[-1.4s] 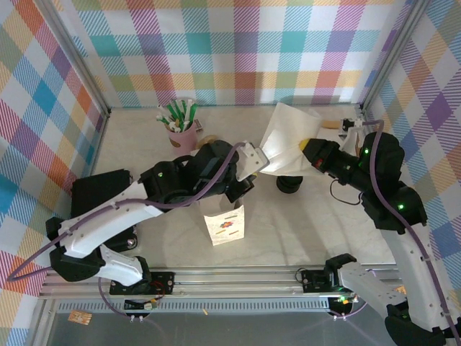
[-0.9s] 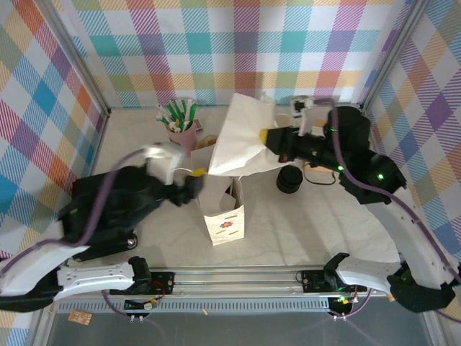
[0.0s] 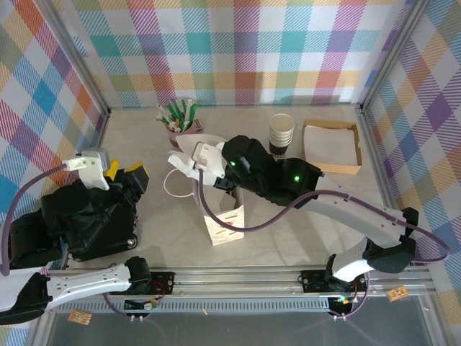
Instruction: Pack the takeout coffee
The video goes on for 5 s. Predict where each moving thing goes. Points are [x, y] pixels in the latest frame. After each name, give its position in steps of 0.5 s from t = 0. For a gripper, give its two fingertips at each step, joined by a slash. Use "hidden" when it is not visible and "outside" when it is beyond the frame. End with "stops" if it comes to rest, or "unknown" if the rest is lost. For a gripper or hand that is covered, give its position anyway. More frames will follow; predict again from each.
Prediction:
white paper napkin: [209, 155] [210, 167] [214, 174] [218, 182] [218, 187] [218, 191] stops
robot's left gripper: [120, 162]/[144, 163] [125, 158]/[149, 160] [130, 154]/[155, 157] [136, 156]/[160, 159] [137, 156]/[161, 159] [136, 157]/[159, 159] [134, 157]/[158, 159] [105, 148]/[133, 142] [114, 161]/[138, 154] [136, 178]/[159, 174] [148, 175]/[172, 174]
robot's right gripper: [210, 159]/[210, 159] [209, 181]/[209, 181] [212, 190]/[212, 189] [217, 187]/[218, 187] [216, 195]/[218, 193] [218, 197]/[225, 192] [209, 190]/[226, 180] [270, 143]/[297, 139] [329, 170]/[357, 173] [308, 179]/[331, 178] [300, 171]/[322, 167]

